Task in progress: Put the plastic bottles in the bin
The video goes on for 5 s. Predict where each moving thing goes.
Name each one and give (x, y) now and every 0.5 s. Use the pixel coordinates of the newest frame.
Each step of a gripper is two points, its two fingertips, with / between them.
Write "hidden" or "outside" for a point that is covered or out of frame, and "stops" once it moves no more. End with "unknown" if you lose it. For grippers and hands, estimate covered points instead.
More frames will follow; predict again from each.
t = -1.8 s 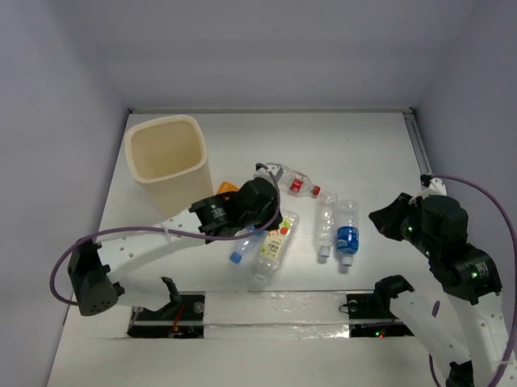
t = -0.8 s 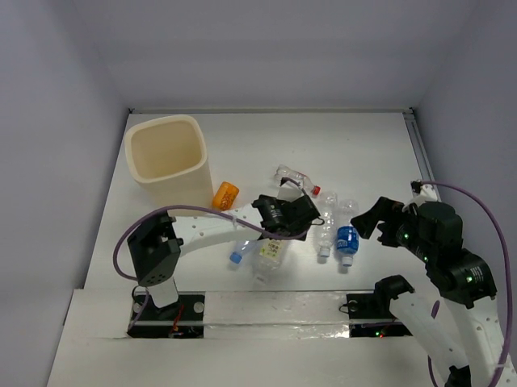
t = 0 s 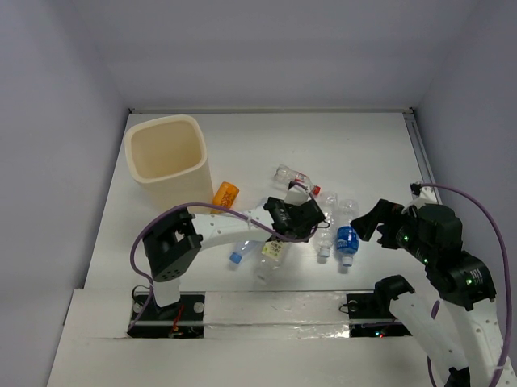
clear bottle with fruit label: (276, 243) (277, 243) (271, 201) (191, 119) (160, 112) (164, 150) stops
blue-label bottle with white cap: (347, 231) (347, 231) (347, 231) (347, 231) (348, 231) (346, 219) (334, 172) (244, 121) (187, 154) hidden (168, 174)
small orange bottle: (224, 199) (224, 199) (224, 199) (224, 199) (224, 199) (224, 199) (224, 199) (224, 199) (224, 199) (231, 203) (239, 215)
robot's left gripper: (273, 225)/(296, 232) (274, 228)/(294, 233) (274, 172)/(298, 173) (164, 73)/(189, 61) (130, 89)/(153, 76) (135, 121)/(161, 107) (143, 101)/(158, 94) (171, 134)/(174, 133) (149, 113)/(158, 110) (201, 123)/(208, 122) (252, 207)/(270, 210)
robot's right gripper: (351, 219)/(376, 225) (351, 220)/(374, 225) (350, 214)/(364, 218) (344, 211)/(368, 221) (342, 219)/(364, 228) (345, 215)/(362, 222) (350, 167)/(366, 177) (238, 103)/(254, 110) (169, 99)/(193, 110) (233, 99)/(235, 100) (327, 195)/(331, 196)

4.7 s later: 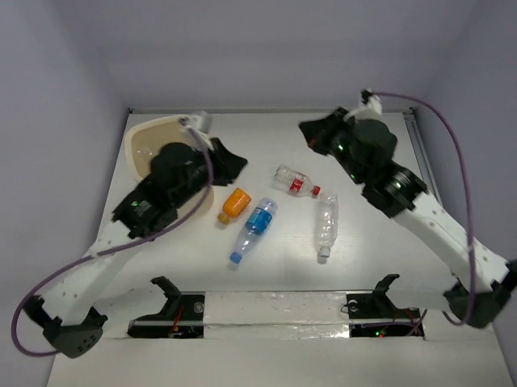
blue-label bottle with blue cap: (254, 229) (257, 231) (263, 235) (265, 237) (270, 236) (283, 185) (160, 94) (183, 148) (183, 160) (187, 160) (188, 160)
clear unlabeled bottle: (326, 223) (326, 223) (326, 223) (326, 223) (328, 222) (342, 194) (331, 186) (268, 145) (196, 113) (185, 122) (171, 143)
small orange bottle: (234, 205) (241, 219) (247, 221) (247, 220) (242, 219) (239, 218) (246, 217) (253, 217) (255, 218) (250, 217) (245, 217)
robot's left gripper: (247, 160)/(247, 160) (252, 209)/(273, 213) (257, 210)/(278, 216) (263, 217)/(284, 224) (276, 221)/(288, 225) (281, 149)/(296, 151) (127, 66)/(142, 57) (139, 105)/(167, 89) (138, 93)/(156, 81) (146, 101)/(164, 89) (141, 90)/(164, 76)
robot's right gripper: (298, 124)/(298, 124) (321, 201)/(342, 210) (322, 207)/(347, 215) (321, 211)/(343, 218) (324, 213)/(341, 217) (336, 177)/(353, 183) (325, 175)/(341, 179) (250, 123)/(266, 124) (177, 101)/(195, 101) (168, 111)/(189, 109) (155, 132)/(185, 122)

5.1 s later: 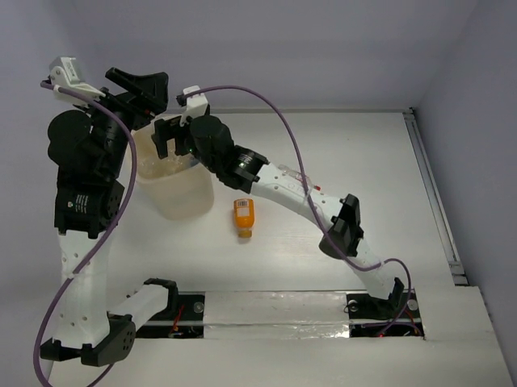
small orange bottle: (244, 217) (242, 217) (246, 218) (250, 218) (251, 218) (251, 186) (192, 131) (126, 105) (140, 135) (153, 157) (151, 163)
red-label cola bottle: (296, 181) (296, 181) (296, 181) (296, 181) (296, 181) (294, 185) (289, 181) (270, 152) (226, 102) (191, 95) (175, 123)
robot's left gripper: (142, 87)/(164, 73) (253, 128)/(253, 128) (234, 217)/(254, 214) (237, 218)/(262, 215) (239, 214)/(261, 213) (248, 203)/(264, 201) (159, 95)/(177, 84) (101, 103)/(117, 89) (123, 128)/(138, 118) (119, 123)/(145, 105) (108, 103)/(134, 83)
robot's right gripper: (155, 131)/(186, 120) (283, 113)/(283, 113) (308, 168)/(308, 168) (285, 170)/(307, 164) (282, 178)/(303, 170) (280, 182)/(299, 177) (283, 184)/(294, 183) (267, 149)/(278, 147) (224, 70)/(233, 72) (186, 79)/(198, 83) (169, 106)/(196, 106)

